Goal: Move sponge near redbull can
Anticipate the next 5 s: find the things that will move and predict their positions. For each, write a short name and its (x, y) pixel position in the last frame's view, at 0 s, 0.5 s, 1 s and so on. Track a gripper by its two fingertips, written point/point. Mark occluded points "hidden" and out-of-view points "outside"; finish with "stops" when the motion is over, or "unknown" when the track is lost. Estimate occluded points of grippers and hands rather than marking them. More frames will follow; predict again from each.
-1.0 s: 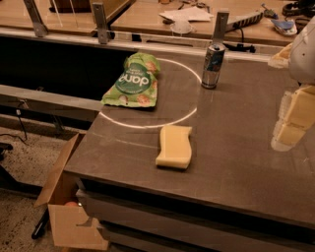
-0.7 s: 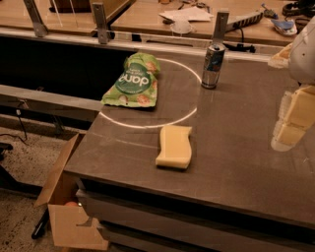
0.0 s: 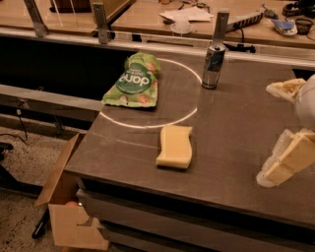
yellow sponge: (175, 147) (175, 147) (175, 147) (175, 147) (175, 147) (175, 147) (174, 147) (171, 147) (164, 146) (181, 127) (202, 106)
robot gripper: (261, 181)/(269, 89) (233, 200)/(256, 110) (200, 205)/(235, 127) (192, 199)/(233, 127) (173, 191)/(219, 120) (159, 176)/(207, 116) (152, 169)/(196, 122) (149, 164)/(185, 127) (146, 161)/(175, 130) (163, 138)/(191, 113) (183, 116)/(214, 94)

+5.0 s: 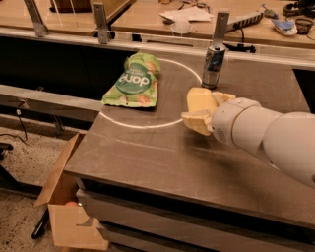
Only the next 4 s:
yellow sponge: (202, 106) (212, 101) (227, 92) (224, 94) (220, 96) (216, 98) (212, 99) stops
robot gripper: (183, 116)/(214, 94) (193, 109)/(225, 91) (208, 97)/(242, 83) (207, 99)/(238, 86) (201, 101)/(238, 86) (193, 103)/(240, 85) (185, 104)/(242, 83) (194, 107)/(264, 87) (212, 112)/(294, 95)

